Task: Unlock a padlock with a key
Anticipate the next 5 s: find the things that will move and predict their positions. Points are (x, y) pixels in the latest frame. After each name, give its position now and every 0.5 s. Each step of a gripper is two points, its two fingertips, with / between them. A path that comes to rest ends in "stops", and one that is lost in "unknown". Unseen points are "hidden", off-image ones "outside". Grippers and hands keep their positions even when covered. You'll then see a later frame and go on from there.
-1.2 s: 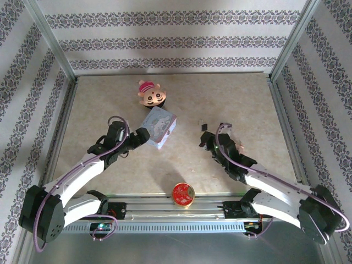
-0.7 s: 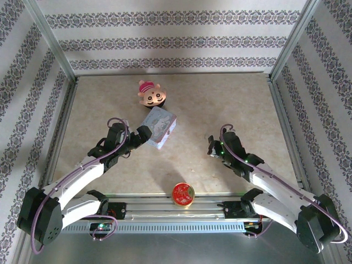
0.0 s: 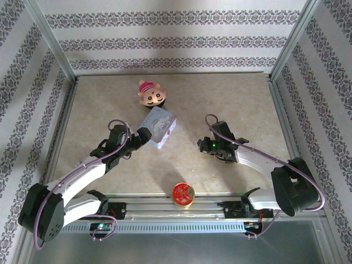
light blue cartoon tin box: (159, 127) (159, 127) (159, 127) (159, 127) (159, 127) (162, 128) (166, 129) stops
robot's left gripper: (138, 143)/(150, 132) (139, 143)/(151, 133) (140, 143)/(152, 132) (142, 140)/(154, 131) (143, 138)/(152, 130) (147, 130)/(152, 126) (151, 124)/(155, 121) (148, 125)/(156, 119) (105, 123)/(121, 114) (89, 131)/(109, 124) (95, 124)/(115, 121)
robot's right gripper: (201, 147)/(201, 147) (201, 148)/(203, 149) (194, 135)/(203, 137) (173, 110)/(182, 110) (167, 114)/(173, 114) (174, 120)/(180, 120) (179, 131)/(185, 132) (180, 132)/(191, 134) (201, 122)/(220, 124) (221, 123)/(243, 123) (231, 123)/(252, 124)

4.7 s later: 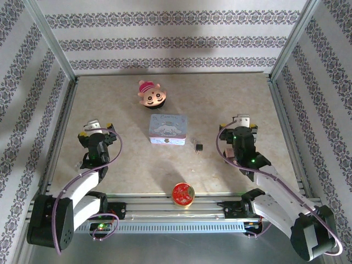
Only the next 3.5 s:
robot's left gripper: (87, 129)/(108, 123) (100, 122)/(120, 122) (110, 124)/(129, 127) (107, 117)/(125, 119) stops
robot's right gripper: (226, 124)/(247, 125) (232, 126)/(253, 126) (233, 126)/(254, 126) (233, 126)/(254, 126) (233, 125)/(254, 125) (233, 124)/(253, 125) (228, 115)/(247, 115) (225, 118)/(243, 117)

